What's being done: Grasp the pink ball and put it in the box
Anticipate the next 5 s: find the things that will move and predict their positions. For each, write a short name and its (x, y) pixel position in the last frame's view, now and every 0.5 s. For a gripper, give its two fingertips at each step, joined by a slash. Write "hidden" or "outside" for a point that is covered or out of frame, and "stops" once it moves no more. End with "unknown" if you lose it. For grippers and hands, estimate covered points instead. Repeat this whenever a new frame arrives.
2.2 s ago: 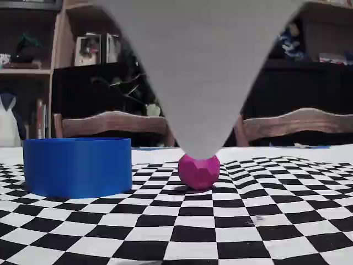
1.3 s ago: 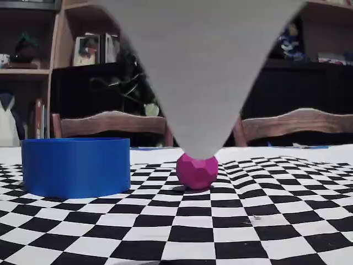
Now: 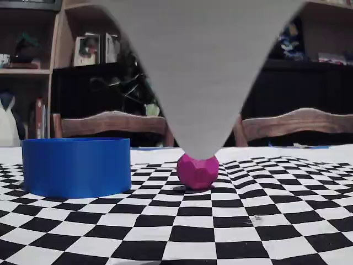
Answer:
pink ball: (197, 169) (197, 169) (197, 169) (197, 169) (197, 169) (195, 169) (193, 169) (190, 169) (185, 169) (180, 169) (178, 169)
robot gripper: (199, 155)/(201, 158) (199, 155)/(201, 158) (199, 155)/(201, 158) (199, 155)/(201, 158) (199, 144)/(202, 147) (200, 89)/(203, 92) (200, 34)/(204, 37) (201, 1)/(205, 4) outside outside outside

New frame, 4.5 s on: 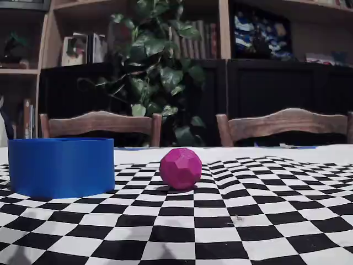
pink ball: (180, 169) (178, 169) (177, 169) (182, 169) (187, 169) (179, 169) (174, 169) (170, 169) (166, 169) (163, 168) (162, 168)
robot gripper: outside outside (88, 23)/(220, 20) (87, 35)/(220, 32) (85, 47)/(221, 45) (86, 67)/(221, 65) (88, 78)/(221, 77) (92, 85)/(220, 85) (98, 96)/(218, 96) (105, 106)/(216, 106) (110, 116)/(214, 117)

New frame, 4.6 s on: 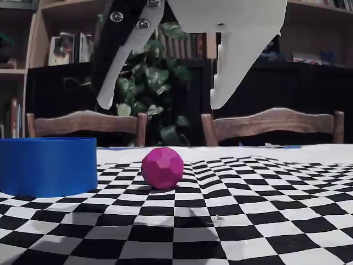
pink ball: (162, 168) (162, 168) (162, 168) (163, 168) (168, 167) (169, 167) (170, 167) (170, 167) (170, 167) (170, 167) (176, 166)
robot gripper: (106, 108)/(215, 108) (112, 119)/(213, 119) (117, 130)/(212, 130) (123, 140)/(210, 141) (127, 147)/(208, 148) (129, 154)/(208, 154) (132, 160)/(207, 161) (133, 164)/(207, 164) (134, 168)/(206, 168) (134, 173)/(206, 174) (145, 177)/(206, 176)

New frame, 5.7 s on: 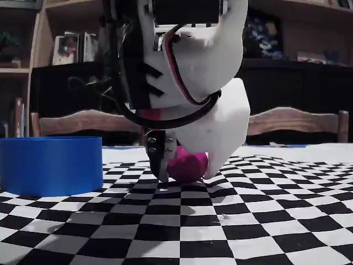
pink ball: (186, 163) (186, 163) (186, 132) (186, 103) (186, 81) (185, 59) (185, 54) (185, 55) (185, 57) (186, 64) (186, 70)
robot gripper: (164, 181)/(207, 178) (164, 182)/(207, 179) (164, 152)/(207, 149) (163, 125)/(207, 122) (162, 104)/(207, 102) (160, 84)/(208, 81) (160, 79)/(208, 77) (160, 79)/(208, 77) (160, 82)/(207, 79) (161, 89)/(208, 86) (161, 95)/(208, 92)

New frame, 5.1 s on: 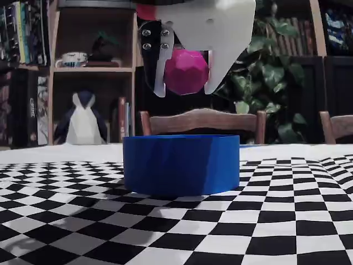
pink ball: (186, 71) (186, 80) (186, 89) (186, 98) (186, 105) (186, 109) (186, 111) (186, 111) (186, 112) hidden hidden
robot gripper: (161, 97)/(208, 93) (162, 103)/(207, 101) (163, 110)/(206, 108) (164, 117)/(206, 115) (164, 124)/(206, 122) (164, 128)/(205, 126) (164, 129)/(205, 127) (164, 129)/(205, 127) (156, 128)/(205, 126) (145, 114)/(205, 113) (171, 55)/(204, 57)

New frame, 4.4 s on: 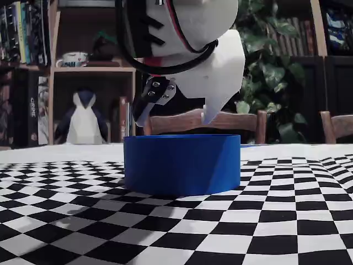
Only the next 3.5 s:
robot gripper: (140, 126)/(205, 124) (165, 67)/(204, 68) (191, 8)/(202, 12) (195, 62)/(203, 66) (199, 117)/(203, 121) (200, 140)/(203, 144) (199, 156)/(202, 159) (199, 171)/(202, 174)

